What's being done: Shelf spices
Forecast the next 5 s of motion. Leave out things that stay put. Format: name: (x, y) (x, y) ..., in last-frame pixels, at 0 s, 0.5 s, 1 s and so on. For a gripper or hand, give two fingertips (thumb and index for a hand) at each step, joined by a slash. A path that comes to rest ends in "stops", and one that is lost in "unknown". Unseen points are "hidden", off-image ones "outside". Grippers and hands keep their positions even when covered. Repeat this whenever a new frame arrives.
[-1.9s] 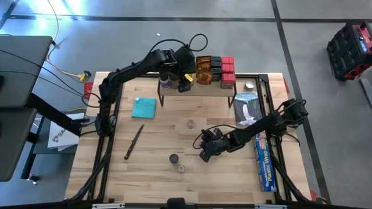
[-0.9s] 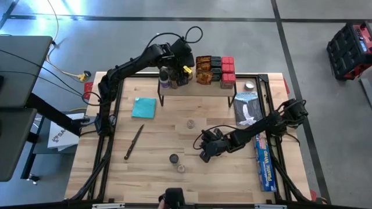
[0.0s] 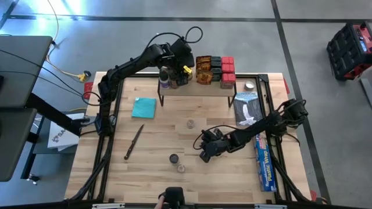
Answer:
human hand: (164, 208)/(162, 196) (165, 208)/(164, 194) (164, 208)/(166, 190) (165, 208)/(169, 186) (164, 208)/(168, 187) outside outside outside outside outside outside
robot's left gripper: (186, 65)/(188, 75) (188, 61)/(190, 72) (189, 57)/(190, 69) (189, 56)/(190, 68) (191, 53)/(192, 65) (186, 49)/(189, 61) (177, 85)/(179, 99) (174, 149)/(172, 162) (175, 153)/(175, 165) stops

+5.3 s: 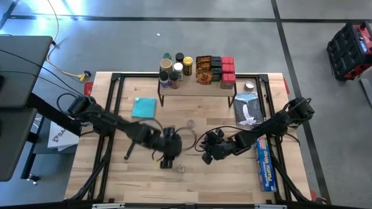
robot's left gripper: (179, 147)/(179, 155) (190, 90)/(192, 99) (188, 75)/(191, 82) (188, 69)/(191, 77) (188, 67)/(191, 75) (187, 67)/(191, 75) (186, 66)/(191, 75) (185, 63)/(190, 73) (185, 67)/(190, 78) (189, 114)/(192, 127) (186, 121)/(192, 130)
robot's right gripper: (199, 145)/(201, 143) (199, 146)/(200, 143) (198, 146)/(200, 143) (198, 146)/(200, 143) (198, 146)/(200, 143) (198, 146)/(200, 143) (198, 146)/(200, 143) (198, 146)/(200, 143) (199, 146)/(200, 144) (202, 152)/(203, 149) (210, 145)/(211, 142)

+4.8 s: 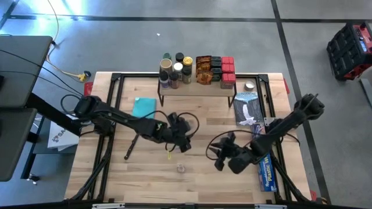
robot's left gripper: (189, 123)/(193, 134) (189, 121)/(195, 129) (189, 119)/(195, 126) (190, 121)/(194, 126) (189, 119)/(193, 124) (190, 95)/(193, 101) (191, 86)/(194, 92) (191, 84)/(194, 90) (189, 84)/(193, 90) (188, 84)/(193, 91) (185, 79)/(190, 87)

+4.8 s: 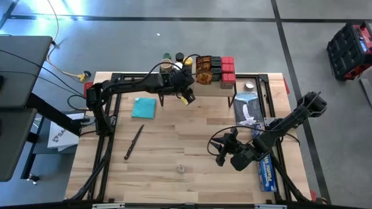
robot's left gripper: (186, 81)/(191, 89) (184, 78)/(189, 86) (186, 89)/(190, 98) (170, 121)/(176, 130) (156, 135)/(162, 143) (155, 144)/(161, 151) stops
robot's right gripper: (210, 142)/(211, 139) (210, 142)/(211, 139) (209, 143)/(211, 140) (191, 165)/(191, 162) (179, 177)/(179, 167) (178, 174)/(179, 164) (178, 174)/(179, 164) (178, 174)/(179, 165) (178, 173)/(179, 166) (181, 164)/(182, 157) (189, 107)/(191, 100)

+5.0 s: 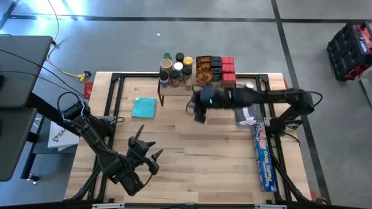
robot's left gripper: (156, 142)/(163, 150) (157, 143)/(163, 151) (158, 145)/(164, 152) (158, 145)/(164, 152) (158, 145)/(164, 153) (158, 145)/(164, 153) (158, 145)/(164, 153) (158, 146)/(164, 153) (160, 132)/(166, 139) (153, 110)/(156, 115) (141, 104)/(142, 107)
robot's right gripper: (189, 107)/(191, 100) (194, 87)/(196, 82) (195, 90)/(197, 84) (195, 91)/(197, 83) (193, 89)/(196, 80) (203, 94)/(205, 88) (201, 89)/(201, 89) (200, 89)/(200, 88) (222, 107)/(222, 107) (241, 114)/(241, 114) (243, 121)/(243, 121)

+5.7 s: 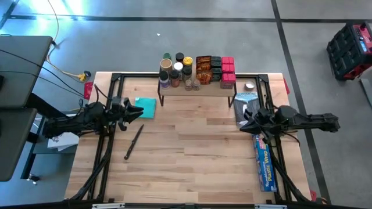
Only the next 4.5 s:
robot's right gripper: (240, 130)/(240, 130) (240, 130)/(240, 129) (235, 130)/(235, 130) (233, 131)/(233, 131) (232, 127)/(232, 127) stops

